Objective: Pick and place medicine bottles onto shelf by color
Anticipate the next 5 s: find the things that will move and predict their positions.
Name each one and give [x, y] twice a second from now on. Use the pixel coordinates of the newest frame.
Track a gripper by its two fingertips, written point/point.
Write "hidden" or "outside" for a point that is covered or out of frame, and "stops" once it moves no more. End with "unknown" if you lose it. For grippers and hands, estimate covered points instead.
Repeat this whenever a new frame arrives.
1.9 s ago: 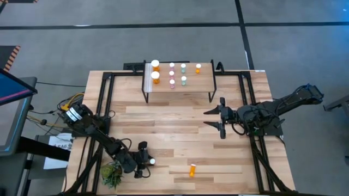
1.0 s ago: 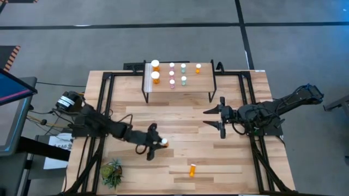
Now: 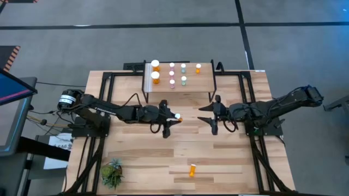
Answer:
robot's right gripper: [197, 118]/[199, 109] [196, 115]/[198, 106] [192, 117]/[192, 109] [187, 118]/[187, 109] [183, 122]/[182, 114] [182, 120]/[181, 112] [178, 121]/[177, 112] [175, 123]/[174, 114] [175, 122]/[175, 115] stops

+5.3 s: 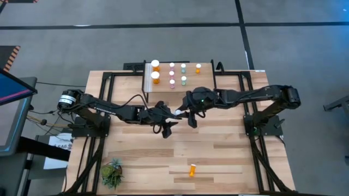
small orange medicine bottle: [178, 114] [189, 104] [199, 93] [201, 80] [198, 78] stops
robot's left gripper: [176, 116]/[178, 122] [175, 115]/[176, 121] [176, 113]/[177, 119] [178, 113]/[179, 120] [172, 111]/[173, 117] stops
robot's right gripper: [176, 117]/[176, 112] [187, 104]/[187, 98] [197, 95]/[198, 90] [198, 81]/[201, 77] [195, 79]/[197, 75] stops

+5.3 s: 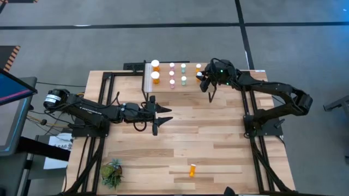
robot's right gripper: [196, 76]/[198, 73] [194, 78]/[197, 75] [194, 79]/[197, 76] [194, 80]/[197, 76] [195, 82]/[199, 76] [204, 82]/[208, 76] [206, 124]/[205, 115] [209, 147]/[206, 137] [202, 153]/[198, 143] [195, 163]/[191, 154] [196, 165]/[192, 156]

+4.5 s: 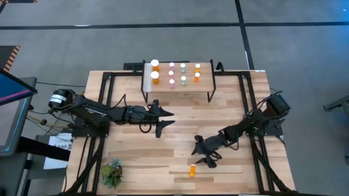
small orange medicine bottle: [193, 170] [193, 170] [193, 170] [192, 170] [191, 170] [192, 167] [194, 164] [194, 149] [191, 135] [189, 130] [187, 126]
robot's left gripper: [174, 115]/[175, 121] [174, 114]/[175, 120] [174, 113]/[175, 119] [174, 113]/[175, 119] [174, 114]/[175, 120] [174, 114]/[175, 120] [174, 114]/[175, 120] [174, 119]/[175, 125] [180, 124]/[180, 132] [184, 127]/[183, 135] [183, 123]/[183, 131]
robot's right gripper: [195, 163]/[191, 154] [196, 165]/[192, 156] [197, 171]/[192, 163] [194, 173]/[188, 165] [195, 172]/[190, 164] [195, 169]/[192, 164] [196, 167]/[193, 162] [197, 152]/[195, 147] [193, 136]/[192, 131] [192, 132]/[192, 126] [188, 128]/[188, 123]

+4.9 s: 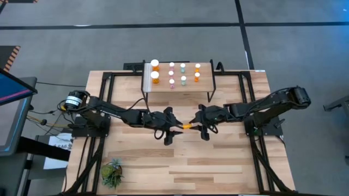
robot's left gripper: [183, 125]/[183, 133] [183, 122]/[183, 130] [183, 124]/[183, 128] [183, 125]/[183, 128] [185, 125]/[185, 128] [186, 122]/[186, 126] [187, 121]/[187, 124] stops
robot's right gripper: [190, 129]/[190, 124] [188, 128]/[187, 123] [188, 129]/[187, 123] [188, 131]/[188, 124] [196, 130]/[195, 123] [205, 125]/[203, 117] [207, 124]/[205, 116] [202, 124]/[201, 116] stops

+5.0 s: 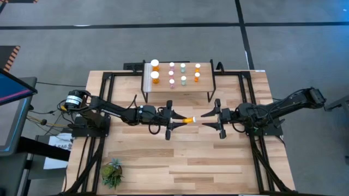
robot's right gripper: [202, 124]/[201, 116] [202, 124]/[201, 116] [201, 122]/[201, 115] [201, 121]/[201, 113] [201, 121]/[201, 113] [201, 121]/[201, 113] [199, 125]/[198, 114] [193, 125]/[193, 113] [192, 124]/[192, 112] [192, 124]/[192, 114] [192, 124]/[192, 117]

